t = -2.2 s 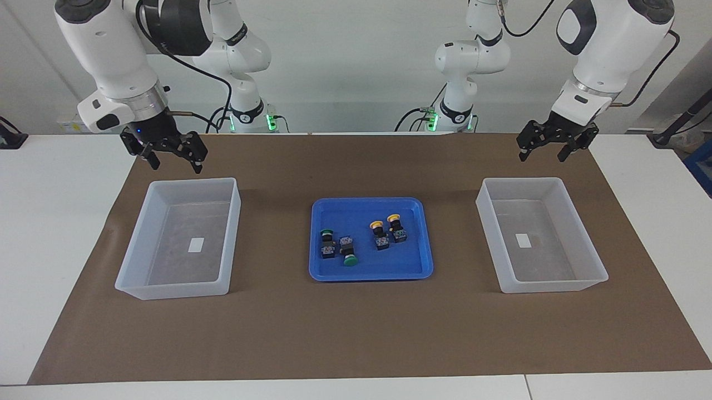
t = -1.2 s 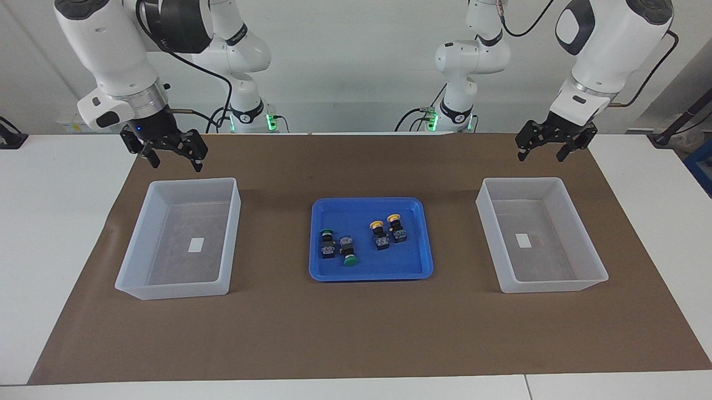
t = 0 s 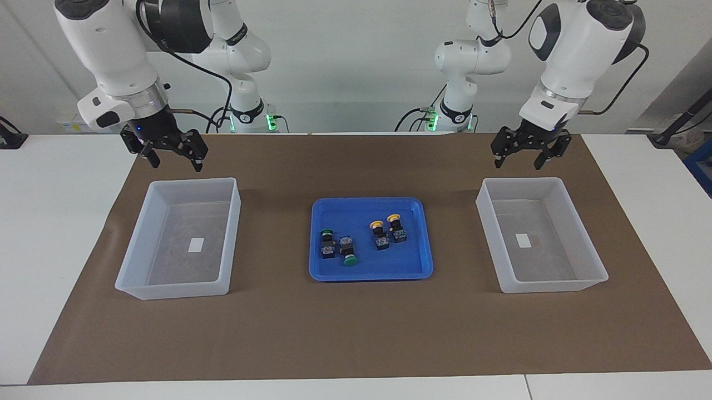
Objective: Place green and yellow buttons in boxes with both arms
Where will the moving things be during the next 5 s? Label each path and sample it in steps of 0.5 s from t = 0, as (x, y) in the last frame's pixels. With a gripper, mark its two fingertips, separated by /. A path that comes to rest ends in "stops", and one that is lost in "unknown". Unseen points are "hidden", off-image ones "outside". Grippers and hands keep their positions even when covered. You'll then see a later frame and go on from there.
yellow push button: (397, 228) (397, 228) (397, 228) (397, 228) (397, 228) (398, 228) (401, 229) (412, 232) (455, 231) (510, 231) (523, 238)
robot's left gripper: (500, 166)/(537, 167) (433, 194)/(467, 193) (413, 216)/(444, 214) (395, 227)/(423, 223) (385, 229)/(412, 224) (387, 229)/(409, 226) (393, 231)/(403, 229) (399, 236)/(408, 234) (443, 229)/(453, 226) (505, 227)/(517, 227) (520, 235)/(531, 236)
robot's right gripper: (158, 165)/(197, 169) (159, 166)/(198, 169) (191, 182)/(230, 183) (240, 198)/(278, 197) (285, 231)/(320, 228) (306, 241)/(337, 239) (318, 241)/(343, 239) stops

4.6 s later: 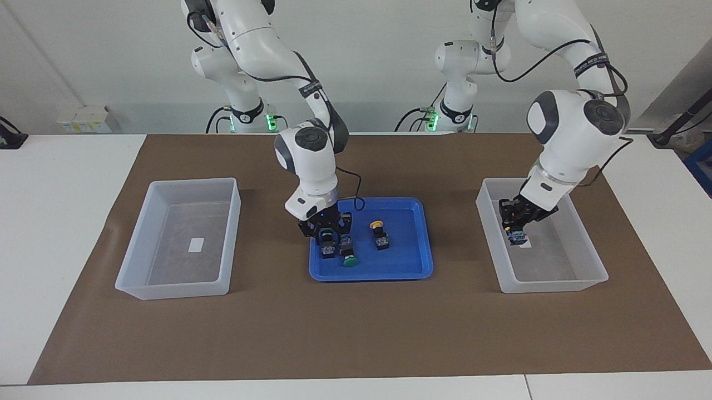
green push button: (327, 243) (327, 243) (327, 243) (327, 241) (326, 239) (268, 238) (197, 241) (189, 249) (182, 252) stops
yellow push button: (515, 231) (524, 239) (519, 244) (517, 246) stops
yellow push button: (379, 234) (379, 234) (379, 234) (379, 234) (379, 234) (379, 234) (379, 234) (379, 234) (380, 234) (390, 235) (411, 234)
robot's left gripper: (510, 227)/(521, 227) (518, 237)/(528, 237) (511, 243)/(523, 243) (516, 239)/(536, 240) (496, 230)/(516, 231) (429, 229)/(448, 228) (389, 231)/(406, 229) (375, 240)/(391, 238) (374, 241)/(387, 240) (379, 243)/(392, 241) (425, 234)/(439, 231)
robot's right gripper: (319, 243)/(338, 242) (318, 241)/(337, 240) (318, 239)/(337, 238) (321, 240)/(335, 239) (323, 237)/(333, 237) (265, 229)/(276, 231) (191, 232)/(203, 234) (184, 243)/(195, 244) (175, 246)/(191, 247) (158, 246)/(188, 247) (184, 244)/(221, 243)

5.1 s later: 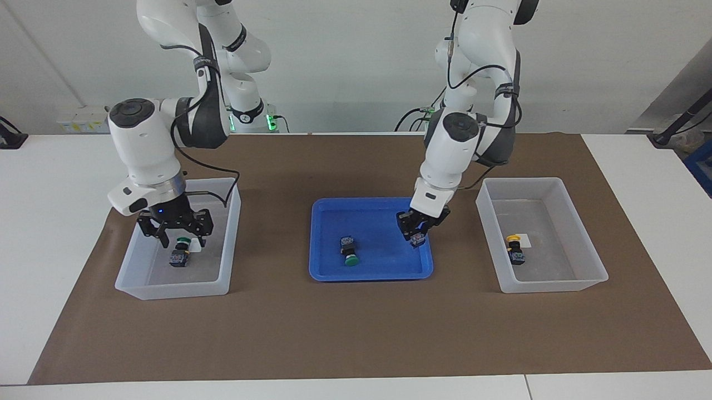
green push button: (348, 251) (348, 251) (348, 251) (348, 251) (347, 251) (342, 248) (269, 238) (205, 231) (196, 241) (200, 245) (201, 246)
yellow push button: (414, 233) (519, 229) (545, 230) (550, 246) (558, 245) (546, 253) stops
robot's left gripper: (432, 233)/(447, 229) (508, 232)/(524, 232) (543, 241)/(559, 242) (544, 252)/(559, 254) (549, 247)/(565, 249) (551, 240)/(578, 244) (562, 219)/(592, 224) (547, 186)/(582, 191) (545, 152)/(587, 157) (545, 155)/(586, 160) (540, 162)/(580, 166)
robot's right gripper: (192, 244)/(229, 243) (270, 251)/(306, 251) (326, 255)/(357, 253) (332, 249)/(361, 247) (337, 244)/(352, 243) (310, 231)/(324, 232) (229, 219)/(244, 222) (196, 219)/(210, 221) (189, 231)/(202, 232) (191, 233)/(208, 235) (176, 229)/(208, 232)

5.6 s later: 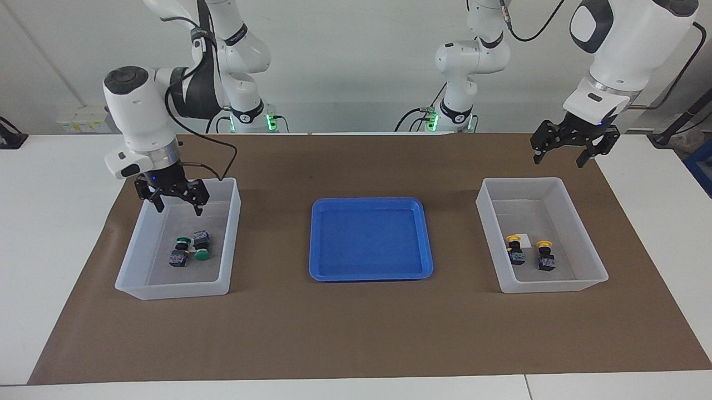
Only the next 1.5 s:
robot's right gripper: (159, 194)/(197, 197) (151, 164)/(192, 167) (166, 163)/(206, 165) (166, 163)/(205, 165)

